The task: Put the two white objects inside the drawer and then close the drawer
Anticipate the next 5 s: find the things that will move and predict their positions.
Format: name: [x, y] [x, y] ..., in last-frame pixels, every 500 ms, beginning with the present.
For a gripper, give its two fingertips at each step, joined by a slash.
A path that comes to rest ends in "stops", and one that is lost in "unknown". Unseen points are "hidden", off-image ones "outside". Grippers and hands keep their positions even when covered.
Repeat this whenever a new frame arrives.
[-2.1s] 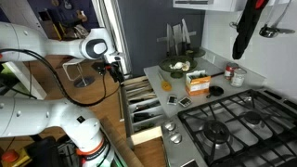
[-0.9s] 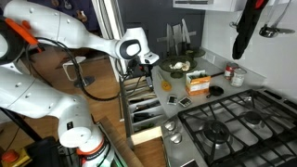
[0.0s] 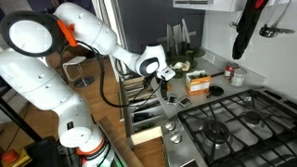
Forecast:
gripper: [166, 100]/[167, 91] [169, 104]/[169, 95] [170, 105]/[171, 95] [173, 104]/[173, 96] [175, 101]/[175, 98] [172, 102]/[175, 97] [167, 97]/[174, 89] [168, 96]/[177, 90] [169, 100]/[179, 95] [170, 100]/[180, 95] [171, 100]/[180, 97]

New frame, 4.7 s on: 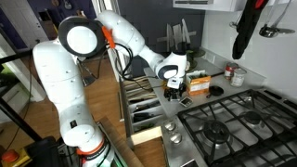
white digital timer: [174, 97] [176, 98] [170, 102] [164, 106] [158, 110] [154, 114] [153, 119] [152, 123] stops
gripper: [169, 101]/[180, 97] [172, 101]/[179, 97] [168, 106]/[173, 101] [160, 112]/[162, 105] [156, 116]/[154, 109] [159, 115]/[154, 109] [159, 118]/[152, 112] [162, 112]/[154, 105] [164, 102]/[157, 95] [170, 99]/[163, 91] [185, 95]/[176, 89]

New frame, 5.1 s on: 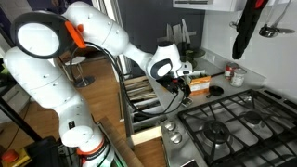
white digital timer: [186, 102] [186, 102] [186, 102] [186, 102] [180, 103] [164, 108] [155, 112] [153, 119] [152, 124] stops
gripper: [187, 97]/[178, 90] [190, 103]/[179, 96] [191, 106]/[181, 98] [191, 106]/[183, 100] [185, 107]/[178, 101] [166, 111]/[160, 104] [155, 115]/[150, 107] [158, 116]/[153, 105] [159, 114]/[153, 103] [153, 113]/[146, 103] [147, 111]/[138, 103]

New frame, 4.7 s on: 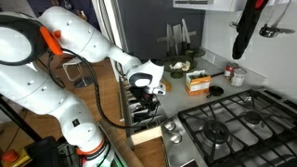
gray drawer with cutlery tray: [142, 109] [142, 109] [142, 109] [142, 109] [142, 109] [142, 109] [142, 109] [142, 109] [142, 109] [147, 108] [156, 106]
gripper: [149, 112]/[141, 103] [147, 111]/[137, 103] [142, 104]/[131, 100] [139, 102]/[127, 99] [135, 100]/[123, 100] [133, 97]/[122, 99] [128, 95]/[117, 98] [129, 97]/[120, 101] [131, 99]/[121, 103] [134, 96]/[125, 101] [142, 93]/[134, 99]

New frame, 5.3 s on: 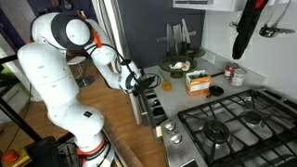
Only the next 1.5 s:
gray drawer with cutlery tray: [162, 104] [168, 102] [171, 102] [171, 102]
gripper: [147, 90]/[140, 97] [146, 81]/[138, 89] [140, 83]/[130, 88] [138, 82]/[127, 84]

